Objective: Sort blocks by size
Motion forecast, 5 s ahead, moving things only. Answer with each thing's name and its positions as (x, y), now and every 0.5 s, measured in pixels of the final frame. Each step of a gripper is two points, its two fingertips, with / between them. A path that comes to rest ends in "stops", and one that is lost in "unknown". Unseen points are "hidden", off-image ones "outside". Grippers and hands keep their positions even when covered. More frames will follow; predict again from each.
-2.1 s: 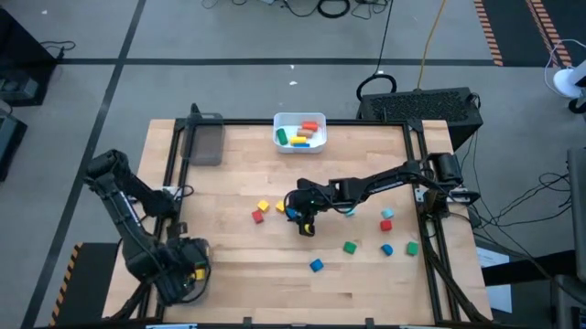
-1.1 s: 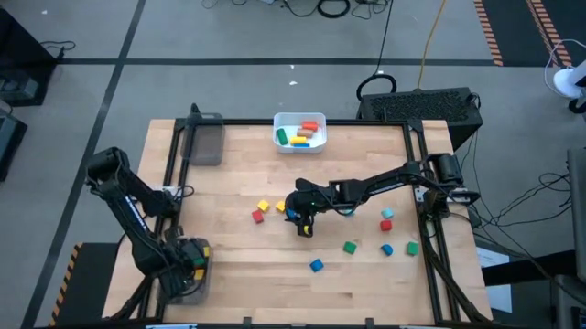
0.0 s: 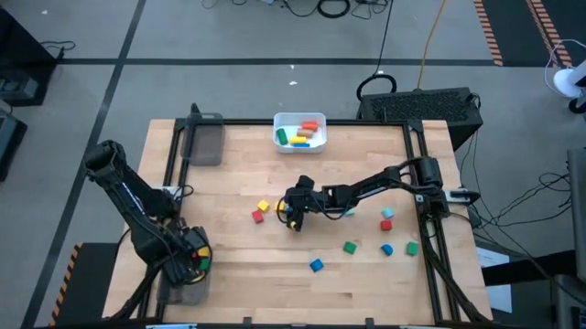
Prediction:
yellow cube: (280, 207) (279, 207) (279, 207) (278, 207) (277, 208) (274, 210) (271, 212) (266, 216) (265, 218) (263, 216) (256, 216)
robot's left gripper: (195, 242)/(200, 258) (216, 228)/(222, 244) (230, 207)/(237, 224) (240, 200)/(247, 216) (248, 199)/(253, 214) (254, 197)/(259, 212) (262, 206)/(265, 222) (263, 207)/(264, 223) (266, 209)/(267, 222) (266, 212)/(267, 221) (258, 208)/(259, 217)
robot's right gripper: (281, 210)/(286, 195) (278, 215)/(281, 201) (278, 215)/(281, 203) (278, 214)/(280, 205) (278, 213)/(279, 206) (276, 213)/(277, 206) (271, 216)/(271, 208) (266, 221)/(266, 213) (265, 221)/(266, 213) (265, 221)/(265, 213) (268, 218)/(270, 205)

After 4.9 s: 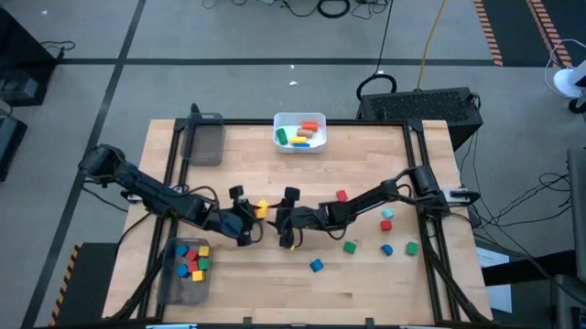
yellow cube: (261, 213) (236, 229) (210, 247) (195, 258) (190, 263) stops
yellow cube: (263, 206) (263, 206) (263, 206) (263, 206) (263, 206) (263, 206) (263, 208) (262, 211) (259, 213) (256, 216) (253, 219)
robot's left gripper: (261, 209)/(263, 217) (241, 222)/(242, 231) (203, 239)/(205, 248) (194, 253)/(194, 263) (187, 256)/(188, 267) (185, 256)/(187, 268) (184, 249)/(187, 260) (201, 241)/(203, 253) (228, 225)/(229, 238) (237, 213)/(238, 225) (244, 211)/(244, 227)
robot's right gripper: (267, 219)/(269, 207) (270, 215)/(272, 200) (272, 213)/(271, 199) (269, 212)/(266, 198) (267, 208)/(263, 193) (266, 213)/(262, 198) (266, 214)/(264, 206) (266, 214)/(264, 208) (261, 217)/(259, 210) (256, 221)/(254, 215) (256, 222)/(253, 216)

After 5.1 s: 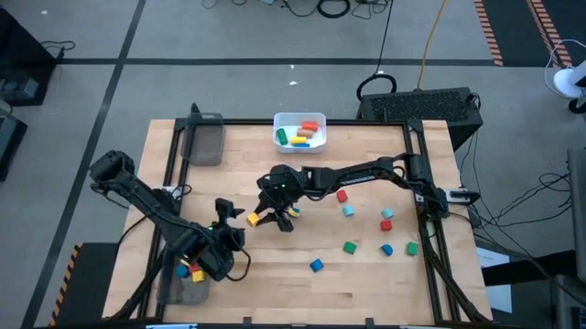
robot's left gripper: (245, 209)/(244, 228) (253, 207)/(250, 226) (256, 211)/(254, 223) (256, 213)/(255, 221) (240, 212)/(240, 221) (203, 245)/(204, 254) (197, 254)/(198, 264) (196, 248)/(198, 264) (198, 244)/(202, 259) (210, 234)/(214, 250) (225, 217)/(231, 232)
robot's right gripper: (256, 222)/(253, 216) (255, 223)/(253, 217) (254, 223)/(252, 216) (254, 223)/(251, 216) (254, 209)/(253, 197) (258, 210)/(257, 198) (258, 211)/(258, 199) (271, 218)/(270, 206) (286, 223)/(285, 211) (308, 213)/(309, 200) (342, 215)/(345, 201)

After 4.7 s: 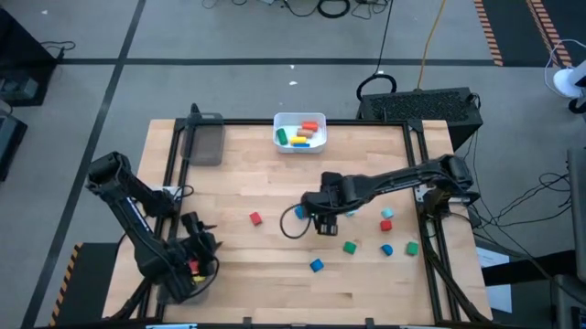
robot's left gripper: (218, 226)/(222, 241) (228, 210)/(235, 224) (247, 202)/(250, 217) (276, 206)/(276, 221) (285, 208)/(284, 224) (286, 210)/(283, 226) (286, 205)/(285, 221) (284, 206)/(282, 221) (285, 210)/(284, 225) (285, 206)/(284, 221) (290, 192)/(290, 207)
robot's right gripper: (321, 213)/(322, 199) (360, 216)/(365, 203) (394, 232)/(402, 222) (405, 242)/(412, 232) (409, 256)/(411, 241) (410, 253)/(411, 237) (396, 233)/(395, 218) (384, 230)/(383, 215) (385, 231)/(384, 218) (379, 231)/(379, 223) (355, 230)/(356, 223)

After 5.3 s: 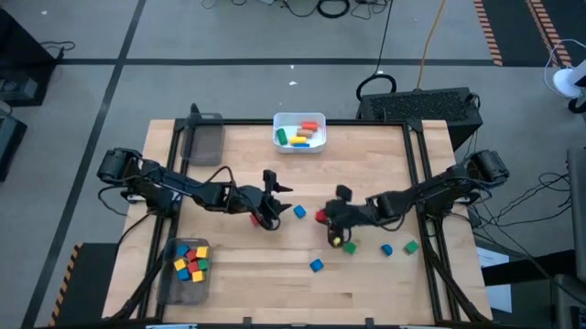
red cube: (320, 216) (302, 192) (296, 186) (294, 184) (294, 182) (294, 182) (285, 185) (274, 188) (254, 202) (228, 222) (201, 243)
robot's left gripper: (293, 190)/(292, 204) (295, 185)/(294, 200) (297, 180)/(297, 194) (298, 176)/(299, 188) (299, 176)/(300, 185) (298, 176)/(299, 184) (296, 179)/(298, 187) (281, 178)/(284, 186) (258, 191)/(260, 200) (224, 216)/(226, 224) (199, 244)/(201, 252)
robot's right gripper: (319, 220)/(320, 213) (300, 196)/(301, 190) (294, 187)/(294, 181) (292, 187)/(293, 181) (292, 183)/(293, 177) (292, 182)/(293, 176) (292, 185)/(293, 178) (298, 188)/(301, 179) (301, 193)/(303, 183) (301, 204)/(302, 193) (301, 213)/(303, 202)

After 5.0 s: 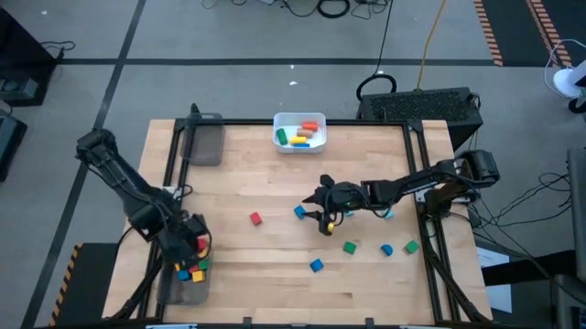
robot's left gripper: (199, 244)/(201, 252) (188, 253)/(190, 262) (185, 253)/(186, 264) (191, 245)/(192, 255) (207, 230)/(208, 240) (220, 215)/(222, 226) (229, 198)/(232, 209) (232, 194)/(236, 205) (232, 189)/(236, 200) (235, 190)/(239, 200) (237, 199)/(240, 209)
robot's right gripper: (301, 213)/(303, 202) (301, 216)/(303, 206) (291, 219)/(292, 208) (291, 219)/(291, 208) (284, 217)/(284, 206) (264, 225)/(263, 214) (260, 224)/(258, 209) (258, 222)/(257, 206) (256, 224)/(254, 208) (256, 225)/(254, 214) (256, 226)/(254, 217)

